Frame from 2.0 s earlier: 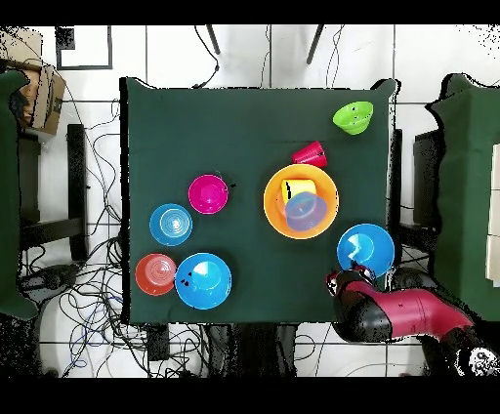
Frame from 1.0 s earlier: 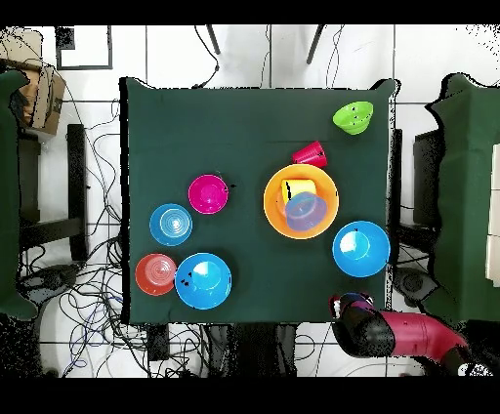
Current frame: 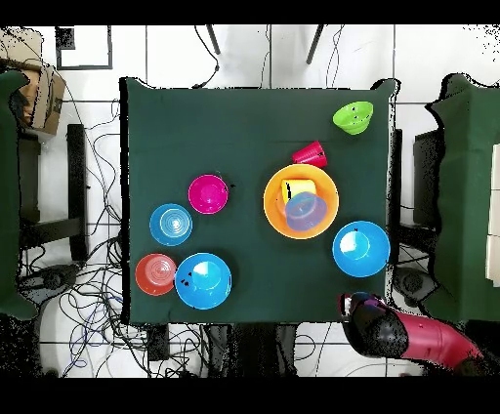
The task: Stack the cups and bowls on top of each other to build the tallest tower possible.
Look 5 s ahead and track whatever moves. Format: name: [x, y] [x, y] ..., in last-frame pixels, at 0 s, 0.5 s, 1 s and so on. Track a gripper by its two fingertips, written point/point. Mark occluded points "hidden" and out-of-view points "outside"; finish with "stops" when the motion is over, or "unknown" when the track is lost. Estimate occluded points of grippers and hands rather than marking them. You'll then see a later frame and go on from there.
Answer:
blue plastic bowl: [361, 248] [361, 248] [361, 248] [362, 253] [365, 264] [364, 260] [365, 255] [366, 253] [367, 252] [367, 253] [362, 263]
gripper: [345, 293]/[360, 293] [351, 288]/[366, 289] [359, 279]/[374, 278] [365, 266]/[379, 262] [365, 259]/[378, 254] [365, 254]/[378, 249] [366, 247]/[379, 242] [368, 246]/[377, 242] [376, 241]/[376, 241] [376, 241]/[376, 241] [372, 245]/[372, 245]

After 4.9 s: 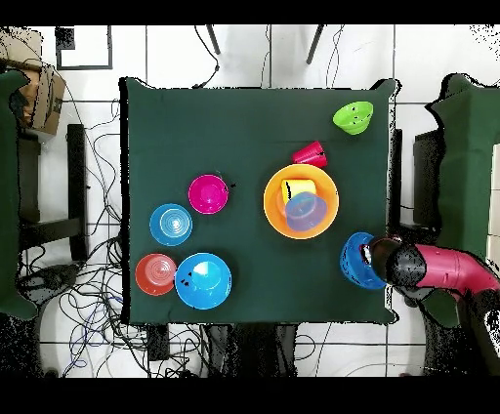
blue plastic bowl: [364, 261] [353, 269] [354, 270] [354, 270] [354, 270] [355, 271] [360, 275] stops
gripper: [372, 244]/[372, 244] [377, 249]/[377, 249] [381, 252]/[381, 252] [363, 254]/[363, 254] [356, 264]/[356, 264] [365, 281]/[365, 281] [370, 286]/[370, 286] [371, 286]/[371, 286] [374, 282]/[374, 282] [387, 275]/[387, 275] [380, 270]/[380, 270]

